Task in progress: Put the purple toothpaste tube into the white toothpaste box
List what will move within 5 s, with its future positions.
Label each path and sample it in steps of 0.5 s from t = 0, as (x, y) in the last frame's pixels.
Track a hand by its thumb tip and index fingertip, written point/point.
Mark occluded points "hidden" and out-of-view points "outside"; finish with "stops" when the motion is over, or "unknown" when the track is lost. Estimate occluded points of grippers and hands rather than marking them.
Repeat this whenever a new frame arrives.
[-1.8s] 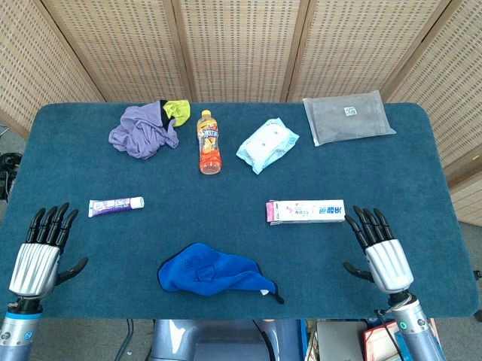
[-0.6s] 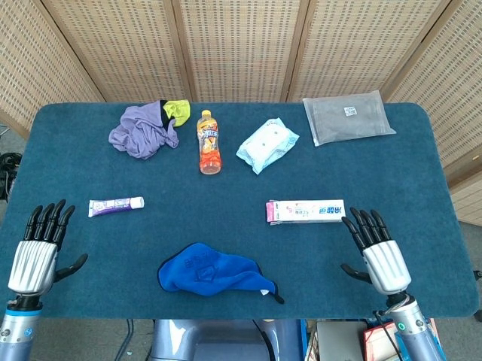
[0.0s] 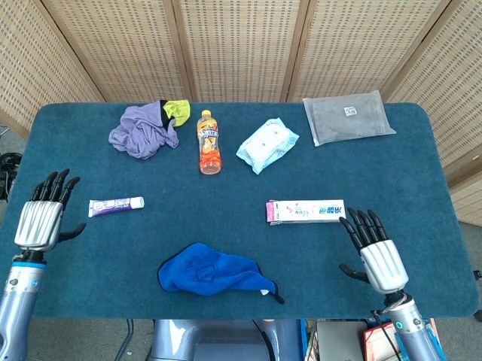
purple toothpaste tube: (116, 205) (116, 205) (116, 205) (116, 205) (116, 205) (116, 206) (119, 203) (117, 198) (113, 192) (116, 190) (117, 192)
left robot hand: (84, 224)/(79, 178) (87, 213)/(87, 180) (92, 212)/(92, 185) (100, 214)/(99, 189) (106, 216)/(105, 192) (110, 215)/(109, 196) (114, 212)/(111, 197) (112, 206)/(108, 193) (109, 200)/(104, 187) (112, 197)/(106, 184) (113, 199)/(108, 186)
right robot hand: (340, 265)/(340, 217) (338, 265)/(337, 218) (339, 265)/(339, 217) (338, 265)/(338, 218) (338, 266)/(337, 219) (337, 266)/(337, 219) (338, 266)/(338, 218) (336, 266)/(337, 218) (330, 264)/(329, 217) (312, 254)/(305, 205) (293, 240)/(282, 190)

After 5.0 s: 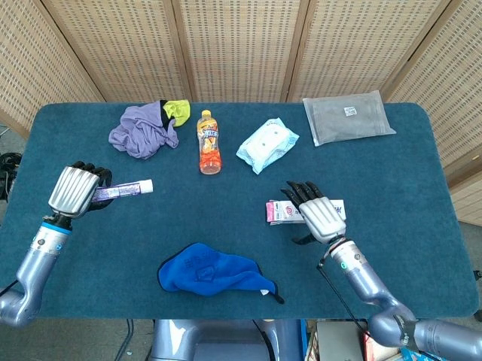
purple toothpaste tube: (117, 192) (116, 192) (116, 194) (116, 195) (120, 196) (128, 199) (146, 208) (153, 216) (149, 218) (159, 222) (167, 222)
white and pink toothpaste box: (305, 211) (305, 211) (305, 211) (306, 213) (300, 213) (286, 214) (258, 223) (242, 221) (239, 219) (237, 220) (235, 223)
left robot hand: (113, 199)/(108, 186) (111, 200)/(107, 186) (111, 201)/(107, 187) (112, 202)/(108, 188) (115, 203)/(111, 190) (123, 206)/(119, 192) (140, 215)/(138, 200) (146, 222)/(144, 208) (144, 225)/(141, 211) (153, 228)/(152, 214) (161, 229)/(159, 215)
right robot hand: (293, 240)/(282, 190) (297, 235)/(289, 192) (298, 231)/(293, 193) (297, 227)/(296, 197) (292, 225)/(294, 200) (279, 227)/(281, 201) (251, 237)/(252, 209) (235, 234)/(236, 207) (231, 233)/(233, 206) (230, 234)/(232, 207) (227, 237)/(230, 209)

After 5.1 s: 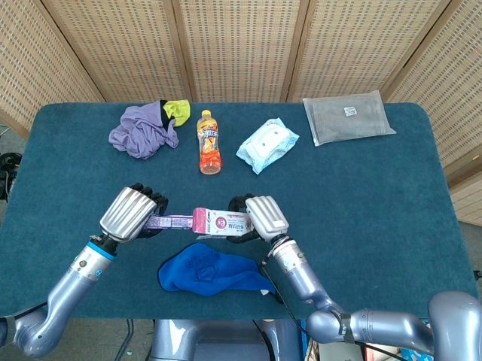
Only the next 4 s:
purple toothpaste tube: (168, 222) (181, 224) (195, 226) hidden hidden hidden hidden hidden hidden
white and pink toothpaste box: (234, 223) (232, 225) (229, 228) (226, 228) (238, 221) (264, 212) (310, 216) (336, 229) (337, 238)
left robot hand: (162, 229)/(160, 214) (171, 231)/(170, 216) (178, 234)/(185, 210) (184, 235)/(202, 198) (183, 231)/(200, 190) (143, 231)/(151, 188) (115, 238)/(116, 196) (107, 241)/(106, 198) (103, 241)/(102, 198)
right robot hand: (227, 238)/(229, 210) (224, 239)/(227, 211) (222, 242)/(224, 214) (220, 243)/(222, 215) (231, 235)/(235, 207) (256, 226)/(262, 197) (302, 230)/(309, 203) (329, 241)/(335, 213) (330, 250)/(332, 211)

